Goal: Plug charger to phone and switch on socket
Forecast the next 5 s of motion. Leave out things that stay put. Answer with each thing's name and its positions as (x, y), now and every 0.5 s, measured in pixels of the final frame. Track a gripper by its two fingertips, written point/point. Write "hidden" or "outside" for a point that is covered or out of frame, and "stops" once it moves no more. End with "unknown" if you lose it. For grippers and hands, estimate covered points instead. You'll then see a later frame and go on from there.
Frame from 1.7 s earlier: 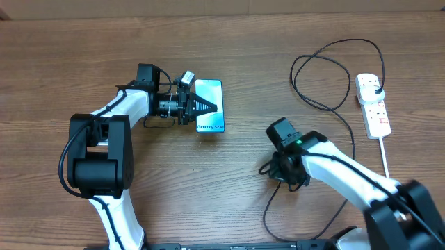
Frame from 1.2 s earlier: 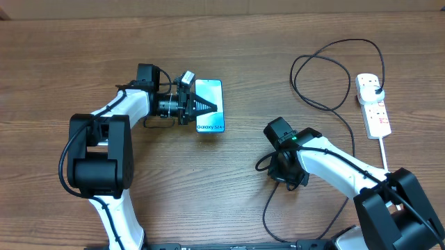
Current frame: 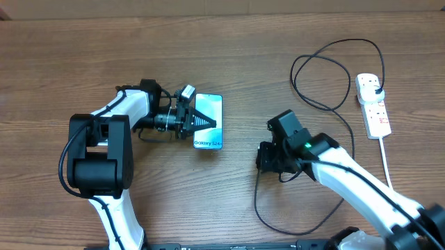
black charger cable plug: (259, 153) (229, 158) (212, 165) (207, 164) (205, 161) (203, 159) (204, 155) (204, 153) (205, 152) stops
robot's right gripper: (259, 162)/(259, 162) (230, 166)/(230, 166) (213, 175)/(213, 175) (208, 167)/(209, 167) (205, 164)/(205, 164) (203, 169)/(203, 169) (205, 163)/(205, 163) (204, 163)/(204, 163) (205, 162)/(205, 162) (208, 160)/(208, 160) (205, 158)/(205, 158)

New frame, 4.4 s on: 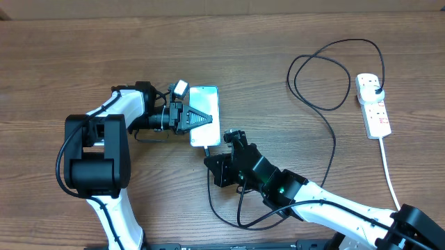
Galaxy smartphone: (204, 116) (204, 115) (204, 116) (206, 116) (208, 117) (209, 119) (210, 122) (210, 125) (210, 131) stops
black charger cable plug: (207, 151) (206, 149) (206, 150) (207, 151) (207, 151) (207, 153) (207, 156) (206, 158) (206, 162) stops
robot's left gripper: (212, 120)/(212, 119) (212, 118)/(212, 118) (212, 119)/(212, 119) (215, 121)/(215, 120) (216, 121)/(216, 121) (216, 122)/(216, 121) (220, 129)/(220, 129) (215, 130)/(216, 130) (215, 138)/(215, 138) (215, 138)/(216, 138) (210, 139)/(215, 138)
robot's right gripper: (208, 160)/(208, 160) (206, 158)/(206, 158) (206, 157)/(206, 157) (206, 157)/(206, 157) (206, 157)/(206, 157) (206, 158)/(207, 157) (199, 149)/(225, 146) (228, 145)/(253, 149) (234, 148)/(260, 154) stops

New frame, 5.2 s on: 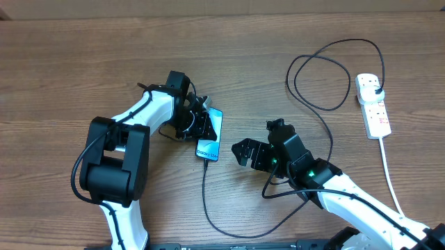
robot's left gripper: (209, 139)/(215, 138) (209, 139)/(215, 138) (208, 137)/(217, 136) (207, 136)/(217, 135) (207, 135)/(218, 134) (207, 135)/(219, 134) (209, 134)/(214, 134) (201, 134)/(215, 133) (193, 112)/(212, 110) (170, 104)/(197, 98) (162, 103)/(189, 97)

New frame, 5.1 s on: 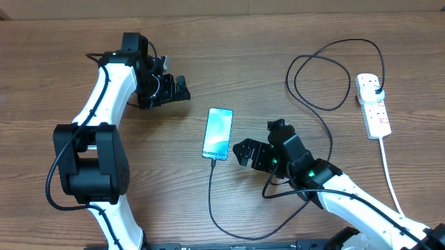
robot's right gripper: (236, 148)/(262, 155) (236, 148)/(262, 154) (236, 149)/(263, 156) (238, 153)/(265, 160) (254, 135)/(285, 147) (313, 87)/(347, 108) (361, 88)/(389, 113) (392, 95)/(414, 124) (388, 100)/(407, 127) (388, 99)/(407, 126) (385, 105)/(404, 131)

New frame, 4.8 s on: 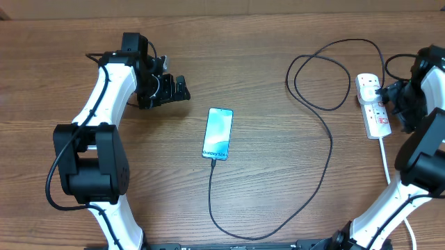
robot's right gripper: (385, 104)/(404, 130) (383, 105)/(402, 131) (378, 107)/(398, 132) (371, 116)/(394, 141) (364, 95)/(394, 118) (345, 102)/(378, 120) stops

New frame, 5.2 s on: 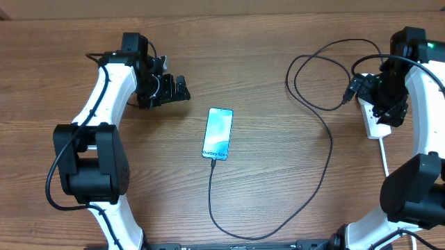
robot's left gripper: (162, 103)/(189, 97) (162, 103)/(189, 97) (162, 103)/(189, 97) (162, 103)/(189, 97) (162, 103)/(189, 97) (162, 103)/(189, 97) (171, 100)/(199, 96) (183, 96)/(212, 95) (183, 91)/(213, 91) (181, 85)/(212, 86) (181, 90)/(212, 91)

